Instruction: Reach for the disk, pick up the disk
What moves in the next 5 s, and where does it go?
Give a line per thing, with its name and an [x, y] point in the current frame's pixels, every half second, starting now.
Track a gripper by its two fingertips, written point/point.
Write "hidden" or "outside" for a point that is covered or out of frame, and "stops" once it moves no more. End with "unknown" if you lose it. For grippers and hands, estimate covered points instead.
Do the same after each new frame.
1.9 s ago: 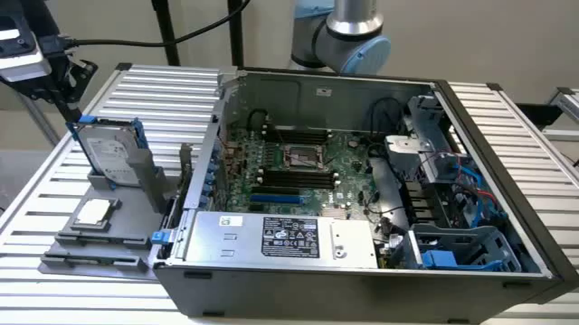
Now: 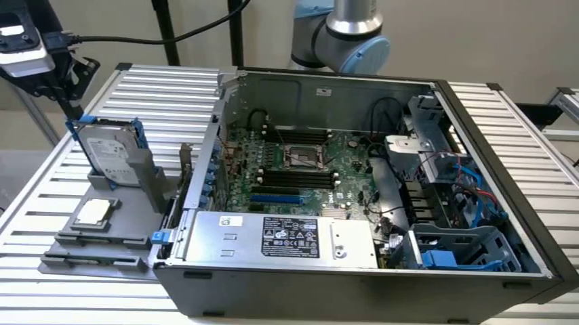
black two-finger gripper: [75, 122]/[81, 121] [76, 119]/[82, 118] [78, 117]/[83, 116] [79, 114]/[85, 113] [79, 112]/[85, 111] [79, 111]/[84, 110] stops

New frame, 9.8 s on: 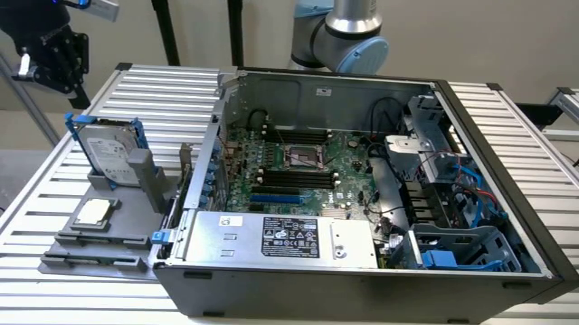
black two-finger gripper: [81, 109]/[86, 107] [80, 108]/[86, 106] [78, 109]/[86, 106] [75, 114]/[86, 107] [72, 119]/[85, 107] [69, 124]/[85, 108] [68, 128]/[86, 109] [74, 132]/[90, 112] [78, 133]/[93, 113] stops

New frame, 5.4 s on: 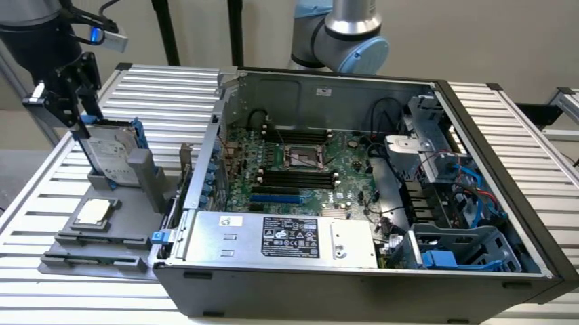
black two-finger gripper: [82, 138]/[97, 119] [83, 142]/[98, 123] [84, 144]/[98, 125] [84, 145]/[98, 126] [85, 146]/[98, 127] [85, 146]/[98, 128] [87, 145]/[97, 130] [88, 144]/[96, 133] stops

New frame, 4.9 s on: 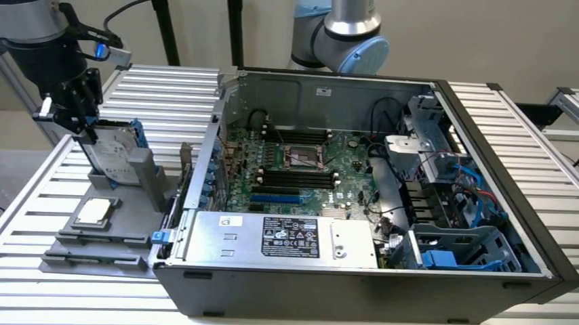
hard disk in blue caddy: [116, 154] [116, 154] [116, 154] [116, 154] [116, 154] [116, 154] [116, 154] [115, 152] [113, 147] [110, 139] [108, 128]
black two-finger gripper: [89, 144]/[95, 135] [89, 144]/[95, 135] [89, 144]/[95, 136] [89, 144]/[95, 136] [89, 144]/[95, 136] [89, 144]/[95, 136] [89, 144]/[95, 136] [87, 143]/[94, 134] [84, 136]/[90, 128] [79, 126]/[85, 118] [74, 114]/[81, 106]

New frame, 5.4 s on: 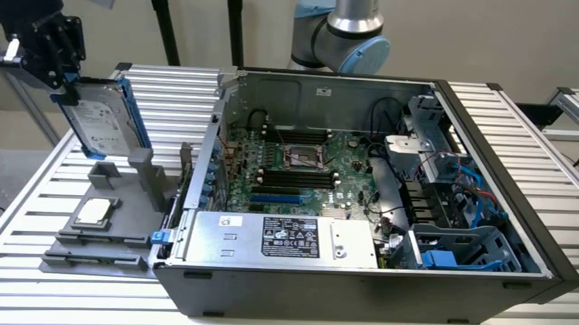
hard disk in blue caddy: [106, 119] [108, 107] [110, 95] [114, 84] [123, 75] [133, 67] [142, 58] [153, 52] [169, 53] [184, 55] [195, 57]
black two-finger gripper: [71, 105]/[77, 97] [72, 91]/[79, 83] [74, 78]/[80, 70] [77, 66]/[83, 57] [86, 55]/[92, 47] [94, 44]/[100, 36] [103, 33]/[109, 25] [114, 25]/[119, 17] [131, 28]/[135, 20] [148, 32]/[152, 23] [162, 34]/[166, 25]

